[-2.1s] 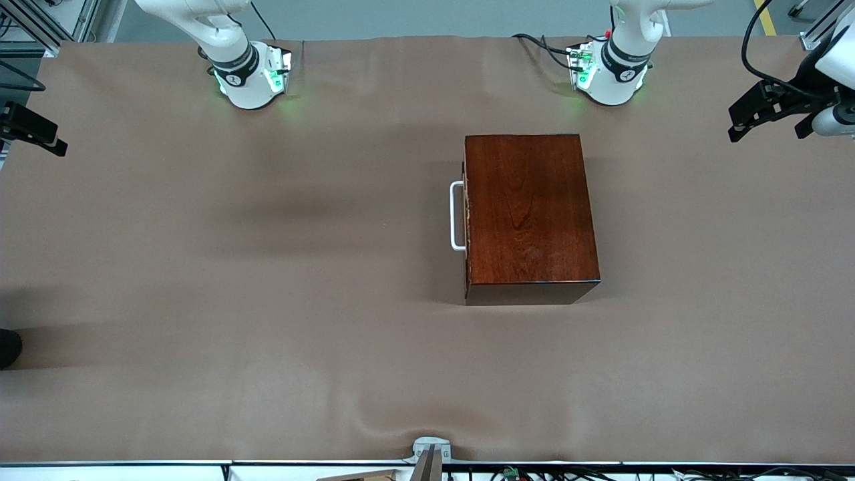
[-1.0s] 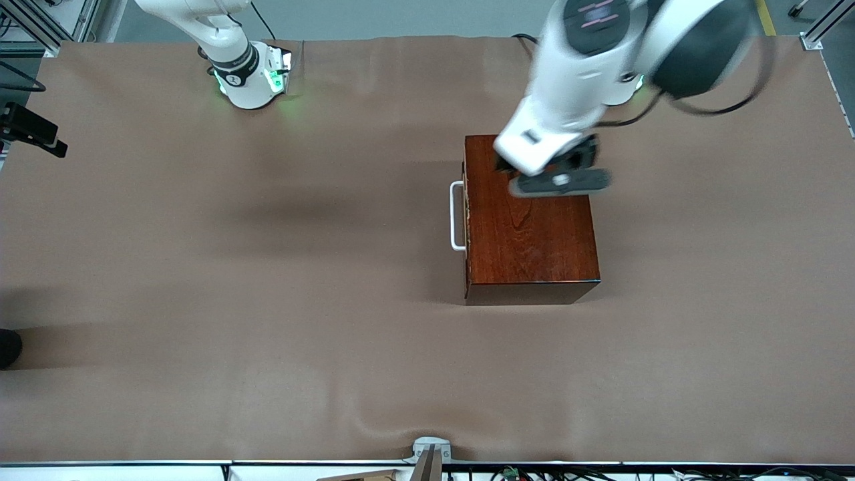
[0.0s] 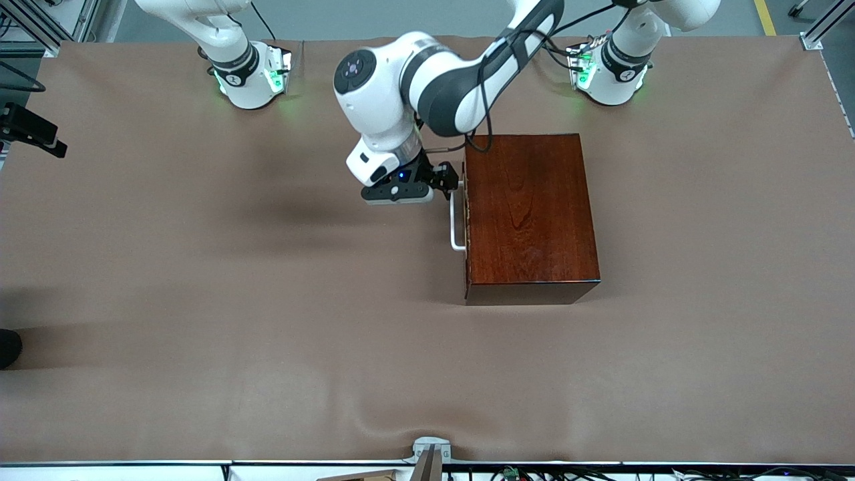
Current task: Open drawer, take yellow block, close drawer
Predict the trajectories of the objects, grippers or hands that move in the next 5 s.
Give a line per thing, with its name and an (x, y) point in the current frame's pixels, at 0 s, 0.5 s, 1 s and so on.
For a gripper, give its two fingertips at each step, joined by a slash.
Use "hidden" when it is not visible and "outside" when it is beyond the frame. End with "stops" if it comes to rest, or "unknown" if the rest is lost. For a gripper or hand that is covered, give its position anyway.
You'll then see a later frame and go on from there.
wooden drawer with white handle: (516, 218) (516, 218) (516, 218) (516, 218) (515, 218) (512, 218) (509, 218) (499, 218) (489, 218) (480, 218) (469, 218)
yellow block: hidden hidden hidden hidden hidden hidden hidden hidden (460, 208) (450, 209) (440, 210)
robot's left gripper: (408, 199)/(447, 197) (415, 209)/(451, 207) (417, 213)/(452, 208) (418, 215)/(452, 206) (421, 216)/(455, 208) (421, 218)/(454, 210) (413, 220)/(447, 211) (401, 219)/(436, 211) (392, 218)/(427, 211) (382, 219)/(418, 211) (370, 219)/(406, 210)

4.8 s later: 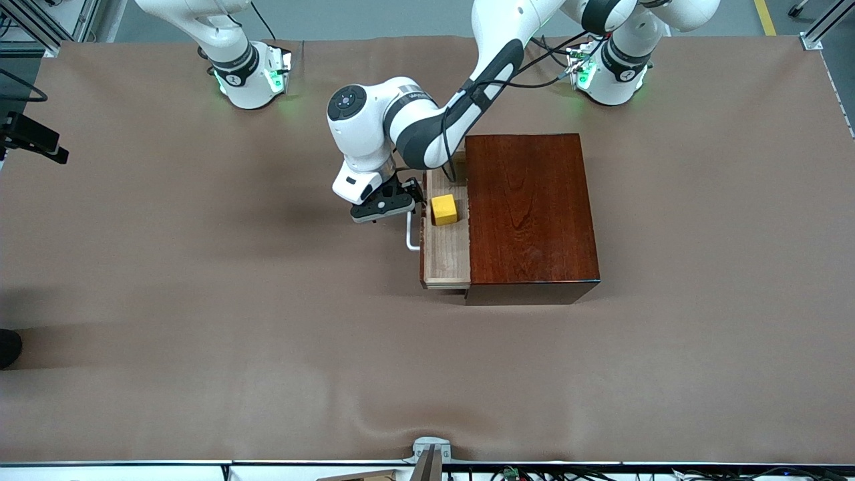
robot's left gripper: (375, 219)/(411, 211) (365, 219)/(401, 210) (366, 219)/(404, 209) (427, 189)/(475, 172) (534, 178)/(590, 161) (652, 170)/(715, 161) (698, 165)/(763, 158) (728, 166)/(792, 162) (727, 162)/(791, 157) (728, 159)/(791, 154) (735, 157)/(799, 153)
robot's right gripper: (5, 154)/(64, 158) (4, 155)/(63, 158) (5, 157)/(65, 161) (11, 171)/(69, 176) outside/(52, 215) (67, 192)/(114, 211) (169, 180)/(205, 213) (256, 164)/(280, 204) (357, 169)/(369, 210) (406, 181)/(412, 220) (427, 177)/(435, 213)

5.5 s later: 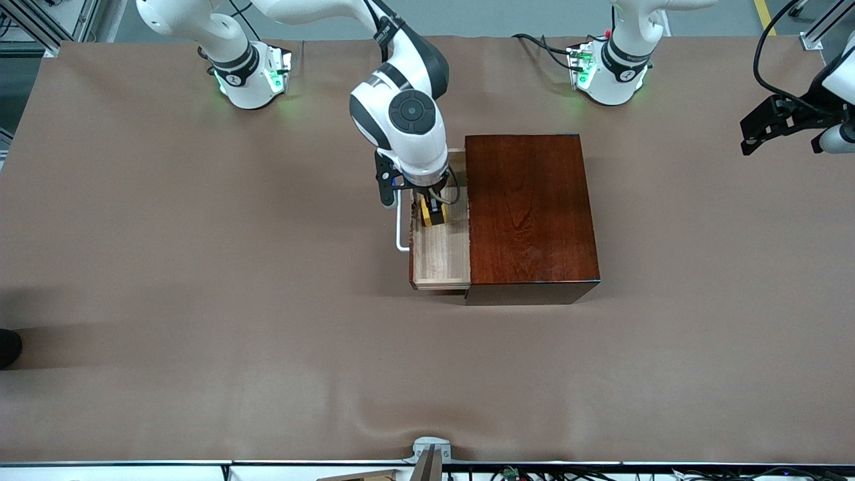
yellow block: (433, 210) (433, 210) (438, 204) (424, 208) (372, 229) (311, 249) (262, 252) (220, 253) (180, 258) stops
robot's left gripper: (747, 150)/(812, 147) (743, 150)/(809, 148) (743, 150)/(809, 148) (743, 150)/(808, 148) (742, 150)/(807, 148) (727, 148)/(793, 148) (705, 145)/(770, 148) (661, 150)/(722, 153) (538, 160)/(592, 153) (439, 181)/(484, 166) (382, 204)/(420, 184)
robot's right gripper: (430, 182)/(437, 218) (431, 188)/(437, 219) (438, 194)/(443, 215) (427, 194)/(431, 217) (368, 217)/(376, 239) (304, 239)/(317, 259) (254, 246)/(271, 262) (210, 248)/(229, 259) (169, 252)/(188, 257) stops

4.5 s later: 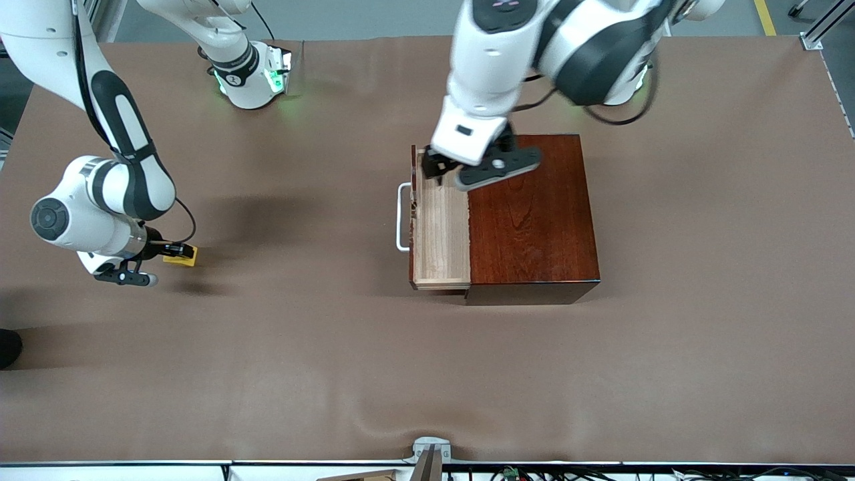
wooden drawer with white handle: (462, 218) (462, 218) (462, 218) (462, 218) (472, 218) (489, 218) (506, 218) (514, 218) stops
robot's left gripper: (436, 182)/(482, 167) (381, 205)/(419, 185) (360, 217)/(392, 196) (360, 229)/(387, 207) (367, 234)/(393, 211) (391, 237)/(415, 210) (414, 241)/(434, 211) (427, 244)/(446, 212) (426, 245)/(446, 213) (451, 233)/(480, 199) (554, 231)/(589, 194)
robot's right gripper: (168, 251)/(188, 254) (172, 253)/(191, 256) (151, 255)/(185, 258) (104, 251)/(142, 255) (76, 228)/(118, 230) (50, 206)/(98, 206) (13, 179)/(76, 176) outside/(58, 166) outside/(53, 163) outside/(57, 162) outside/(58, 161)

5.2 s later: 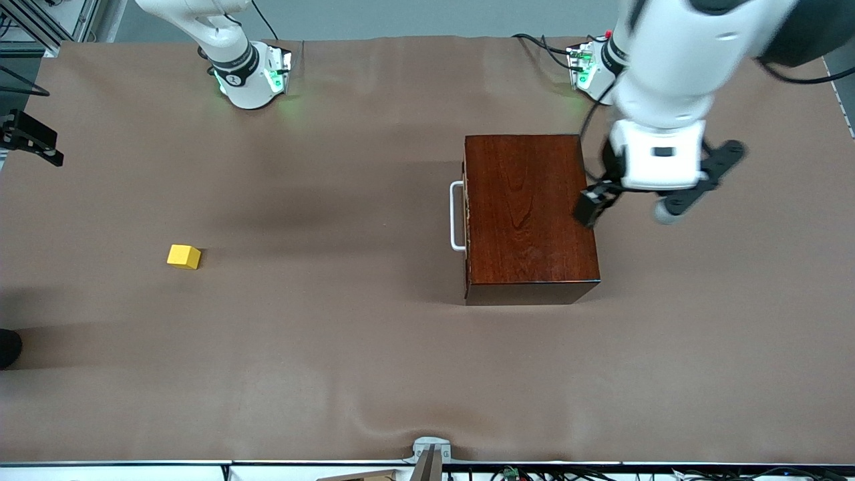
robot's left gripper: (586, 225)/(625, 190) (692, 196)/(743, 173) (751, 156)/(812, 149) (756, 134)/(819, 132) (745, 132)/(808, 132) stops

